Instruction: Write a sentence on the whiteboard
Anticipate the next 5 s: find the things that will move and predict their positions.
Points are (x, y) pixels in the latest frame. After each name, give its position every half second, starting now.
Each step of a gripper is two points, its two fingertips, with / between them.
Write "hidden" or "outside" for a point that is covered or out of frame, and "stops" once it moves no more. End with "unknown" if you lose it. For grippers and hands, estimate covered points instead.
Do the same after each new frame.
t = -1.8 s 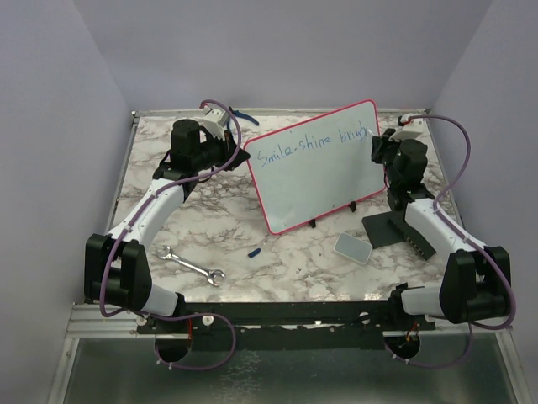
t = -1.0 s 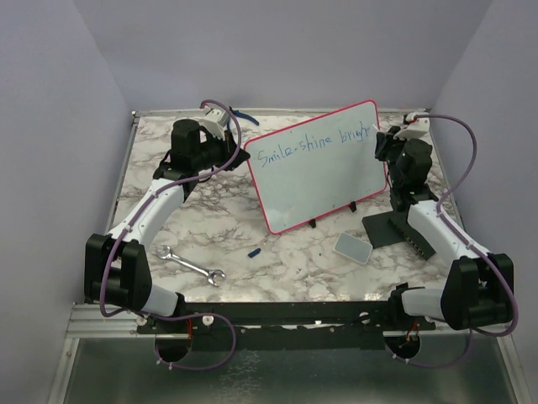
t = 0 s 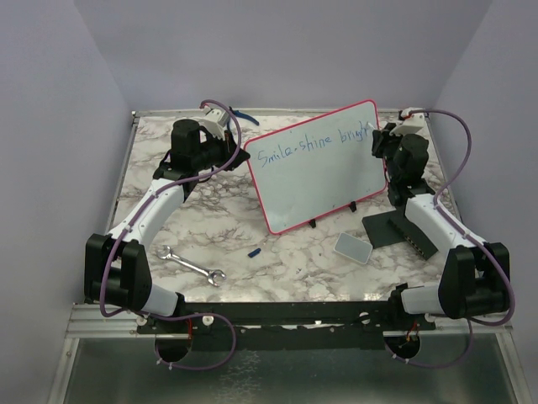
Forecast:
white marker pen: (381, 135) (381, 145) (383, 144) (385, 144) (385, 144) (384, 144) (384, 144) (384, 144) (396, 146) stops
robot's right gripper: (377, 131)/(379, 131) (376, 141)/(378, 141) (379, 140)/(381, 141) (383, 139)/(384, 139) (382, 141)/(383, 142) (381, 140)/(383, 140) (381, 141)/(383, 141) (382, 141)/(383, 141) (394, 139)/(396, 140) stops

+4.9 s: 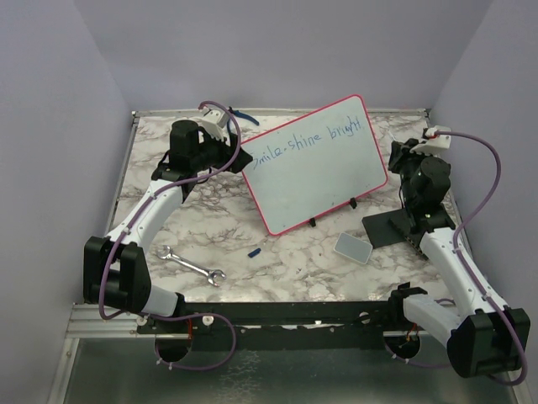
white marker pen: (399, 147) (399, 147) (398, 147) (395, 148) (385, 152) (377, 155) (377, 156) (374, 158) (356, 172) (340, 192) (325, 215)
blue marker cap: (254, 252) (254, 252) (254, 252) (254, 252) hidden hidden hidden hidden hidden hidden (284, 245)
robot's left gripper: (237, 151)/(252, 157) (237, 152)/(252, 158) (233, 145)/(251, 152) (236, 186)/(255, 196) (252, 244)/(266, 252) (251, 252)/(262, 258) (258, 252)/(265, 257) (257, 257)/(260, 259) (260, 255)/(260, 255) (269, 233)/(269, 233) (279, 249)/(279, 249)
robot's right gripper: (398, 142)/(399, 142) (398, 142)/(399, 142) (397, 142)/(398, 142) (391, 143)/(393, 143) (377, 149)/(379, 149) (375, 151)/(377, 151) (375, 153)/(377, 153) (375, 153)/(377, 153) (362, 164)/(363, 164) (335, 193)/(336, 192) (329, 212)/(329, 212)

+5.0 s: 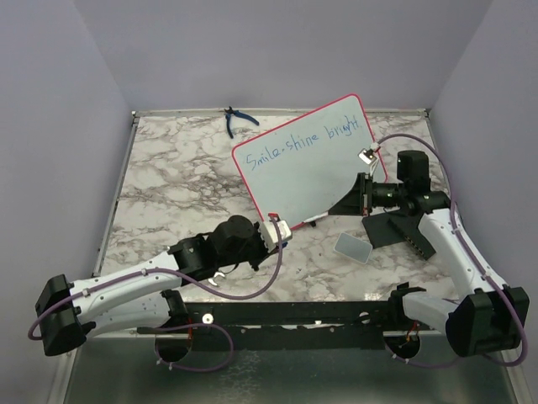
white marker pen: (325, 215) (318, 228) (315, 235) (315, 235) (314, 236) (312, 237) (311, 239) (309, 240) (307, 242) (297, 251) (290, 257)
blue marker cap: (284, 245) (290, 251) (290, 251) (290, 251) (291, 251) (291, 251) (291, 251) (292, 252) (291, 255) hidden hidden
robot's left gripper: (279, 248)/(279, 248) (283, 257)/(283, 257) (283, 258)/(283, 258) (283, 258)/(283, 258) (283, 258)/(283, 258) (283, 258)/(283, 258) (285, 259)/(285, 259) (287, 258)/(287, 258) (287, 258)/(287, 258) (282, 266)/(282, 266) (278, 274)/(278, 274)
robot's right gripper: (329, 212)/(329, 212) (320, 225)/(320, 225) (316, 232)/(317, 232) (315, 233)/(316, 233) (314, 234)/(314, 234) (314, 235)/(314, 235) (311, 235)/(312, 235) (310, 237)/(310, 237) (304, 242)/(305, 241) (296, 252)/(296, 252) (286, 261)/(287, 260)

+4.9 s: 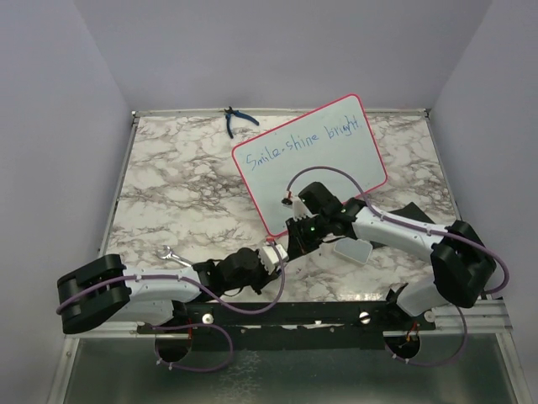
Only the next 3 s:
white marker pen: (291, 257) (286, 256) (283, 256) (297, 253) (293, 260) (289, 268) (288, 268)
blue marker cap: hidden hidden hidden (289, 261) (280, 264) (270, 267) (270, 267)
robot's left gripper: (278, 273)/(278, 273) (278, 274)/(278, 274) (277, 274)/(277, 274) (271, 245)/(287, 262) (257, 219)/(280, 230) (222, 186)/(249, 187) (159, 160)/(190, 152)
robot's right gripper: (287, 260)/(288, 260) (282, 263)/(284, 262) (282, 265)/(283, 264) (298, 250)/(299, 250) (292, 260)/(301, 258) (302, 230)/(322, 227) (368, 167)/(393, 172)

